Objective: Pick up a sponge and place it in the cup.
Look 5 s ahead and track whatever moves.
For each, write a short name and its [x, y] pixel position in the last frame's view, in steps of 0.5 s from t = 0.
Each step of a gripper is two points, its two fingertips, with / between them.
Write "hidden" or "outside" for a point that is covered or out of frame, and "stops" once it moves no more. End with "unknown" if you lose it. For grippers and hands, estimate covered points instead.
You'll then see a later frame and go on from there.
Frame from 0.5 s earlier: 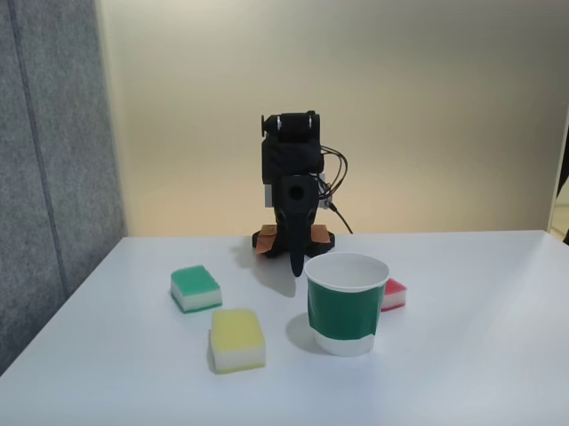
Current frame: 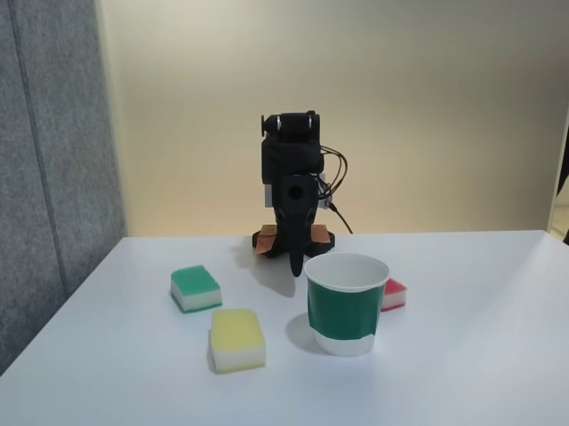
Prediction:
red and white sponge: [379, 296] [379, 296] [379, 296] [379, 296] [379, 296] [379, 296] [379, 296] [379, 296] [378, 293] [374, 275] [368, 237]
black robot gripper: [297, 276]/[297, 271] [299, 265]/[298, 261] [300, 254]/[299, 251] [330, 247]/[327, 244] [364, 252]/[360, 248] [397, 264]/[391, 260] [392, 264]/[361, 258] [394, 266]/[347, 258] [397, 274]/[350, 265] [386, 275]/[351, 267] [381, 248]/[360, 243]

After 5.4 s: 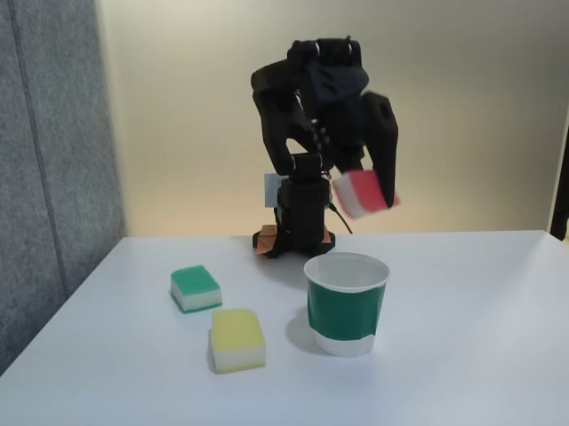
red and white sponge: [365, 193] [346, 211] [340, 232] [348, 275] stops
black robot gripper: [389, 207]/[359, 194] [371, 228]/[345, 211] [364, 248]/[340, 229] [382, 239]/[322, 241] [365, 174]/[353, 184] [316, 161]/[312, 169] [290, 177]/[291, 182] [286, 238]/[288, 236] [285, 272]/[286, 268] [285, 276]/[286, 271] [289, 276]/[290, 271]

